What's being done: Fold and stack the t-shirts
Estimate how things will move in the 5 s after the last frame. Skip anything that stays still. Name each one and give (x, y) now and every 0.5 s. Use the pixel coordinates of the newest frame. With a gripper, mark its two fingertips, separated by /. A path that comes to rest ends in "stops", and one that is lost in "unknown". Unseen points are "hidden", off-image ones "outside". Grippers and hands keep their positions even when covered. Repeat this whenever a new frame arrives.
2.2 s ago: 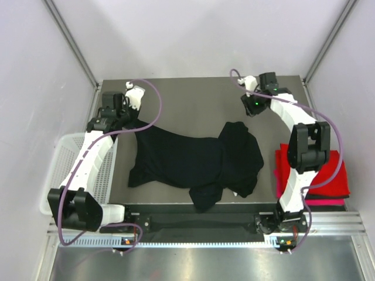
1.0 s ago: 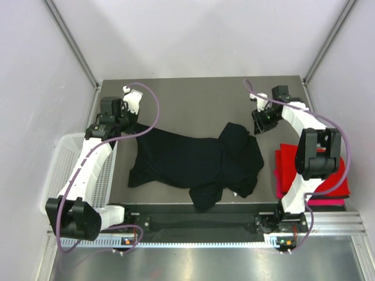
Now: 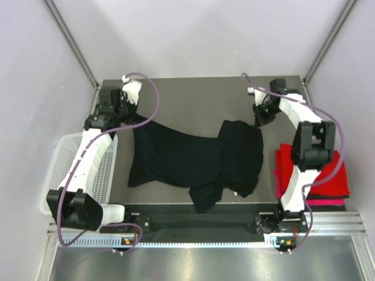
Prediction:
black t-shirt with blue star: (199, 159) (199, 140) (206, 143) (211, 106) (214, 104) (215, 124) (207, 132) (207, 133) (207, 124) (207, 118) (207, 119)
robot's left gripper: (134, 114)/(134, 114) (113, 78)/(113, 78) (124, 105)/(124, 105) (108, 56)/(108, 56) (46, 56)/(46, 56) (94, 60)/(94, 60) (119, 79)/(119, 79) (132, 82)/(132, 82) (132, 75)/(132, 75) (128, 68)/(128, 68) (133, 81)/(133, 81)
robot's right gripper: (256, 127)/(256, 127) (304, 67)/(304, 67) (285, 102)/(285, 102) (319, 42)/(319, 42) outside (340, 46)/(340, 46) (298, 70)/(298, 70) (276, 64)/(276, 64) (275, 54)/(275, 54) (273, 49)/(273, 49) (273, 71)/(273, 71)

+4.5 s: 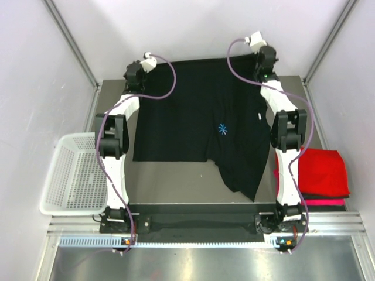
black t-shirt with blue star: (207, 117) (207, 119) (208, 123) (213, 129) (219, 155) (213, 168) (205, 149) (205, 145) (206, 141) stops
robot's left gripper: (129, 69)/(129, 69) (133, 80)/(133, 80) (129, 78)/(129, 78) (91, 71)/(91, 71) outside (104, 88)/(104, 88) (131, 107)/(131, 107) (134, 96)/(134, 96) (139, 81)/(139, 81) (142, 79)/(142, 79) (143, 71)/(143, 71)
robot's right gripper: (272, 53)/(272, 53) (274, 69)/(274, 69) (290, 68)/(290, 68) (343, 58)/(343, 58) outside (308, 67)/(308, 67) (274, 93)/(274, 93) (271, 79)/(271, 79) (271, 75)/(271, 74) (271, 82)/(271, 82) (275, 80)/(275, 80)

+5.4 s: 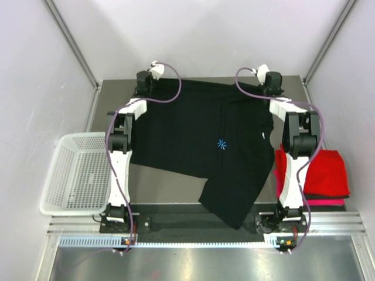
black t-shirt with blue star: (207, 139) (207, 139) (206, 143) (206, 147) (206, 149) stops
robot's left gripper: (145, 78)/(145, 78) (138, 76)/(138, 76) (135, 82)/(135, 82) (135, 94)/(135, 94) (134, 102)/(134, 102) (133, 107)/(133, 107) (133, 104)/(133, 104) (134, 107)/(134, 107) (127, 110)/(133, 113) (134, 89)/(141, 92) (148, 113)/(150, 114)
robot's right gripper: (277, 89)/(277, 89) (280, 90)/(280, 90) (277, 99)/(277, 99) (275, 108)/(275, 108) (272, 122)/(272, 122) (271, 124)/(271, 124) (274, 124)/(274, 124) (277, 125)/(277, 125) (275, 134)/(275, 134) (272, 138)/(274, 137) (261, 120)/(267, 116)

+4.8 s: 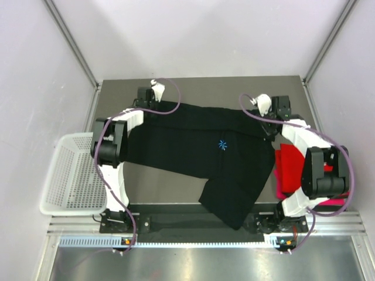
black t-shirt with blue star: (206, 150) (206, 150) (206, 150) (206, 150) (206, 150) (206, 150) (206, 150) (206, 150) (210, 146) (213, 141) (213, 140)
robot's left gripper: (151, 109)/(154, 111) (145, 111)/(148, 112) (145, 111)/(147, 112) (145, 112)/(147, 113) (142, 115)/(145, 116) (141, 115)/(144, 116) (144, 104)/(147, 105) (146, 101)/(150, 102) (144, 98)/(149, 100) (143, 98)/(148, 99) (139, 96)/(145, 96)
robot's right gripper: (268, 129)/(274, 124) (251, 119)/(256, 116) (249, 120)/(253, 117) (252, 120)/(252, 120) (252, 125)/(252, 125) (244, 144)/(246, 142) (248, 135)/(251, 133) (263, 123)/(266, 121) (265, 116)/(269, 115) (265, 107)/(270, 105) (268, 99)/(276, 96)

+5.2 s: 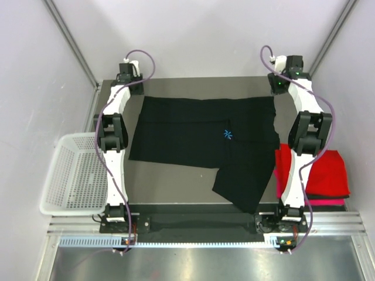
robot's left gripper: (136, 93)/(142, 92) (140, 99)/(146, 98) (142, 99)/(147, 98) (139, 92)/(145, 90) (140, 95)/(145, 94) (146, 97)/(146, 97) (145, 97)/(145, 97) (143, 97)/(143, 97) (133, 97)/(133, 97) (132, 95)/(137, 94) (140, 98)/(145, 97)
robot's right gripper: (272, 93)/(280, 91) (275, 96)/(283, 94) (271, 104)/(278, 103) (269, 106)/(277, 106) (269, 107)/(277, 106) (269, 107)/(277, 106) (267, 103)/(276, 103) (266, 101)/(267, 101) (266, 98)/(266, 98) (265, 95)/(265, 95) (264, 95)/(264, 95)

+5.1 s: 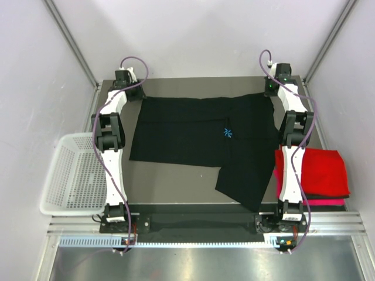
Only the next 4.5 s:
black t-shirt with blue star: (214, 139) (214, 139) (214, 139) (214, 139) (214, 139) (213, 138) (211, 136) (206, 133) stops
robot's left gripper: (141, 99)/(146, 97) (144, 98)/(144, 98) (139, 92)/(139, 92) (142, 94)/(148, 93) (143, 98)/(149, 98) (147, 98)/(147, 98) (143, 97)/(143, 97) (134, 97)/(134, 97) (126, 86)/(134, 85) (139, 119)/(145, 120)
robot's right gripper: (264, 95)/(264, 95) (264, 95)/(264, 95) (264, 94)/(264, 94) (262, 94)/(263, 94) (262, 94)/(262, 94) (262, 95)/(262, 95) (261, 92)/(261, 92) (254, 87)/(254, 87) (263, 92)/(270, 91) (255, 151)/(258, 145)

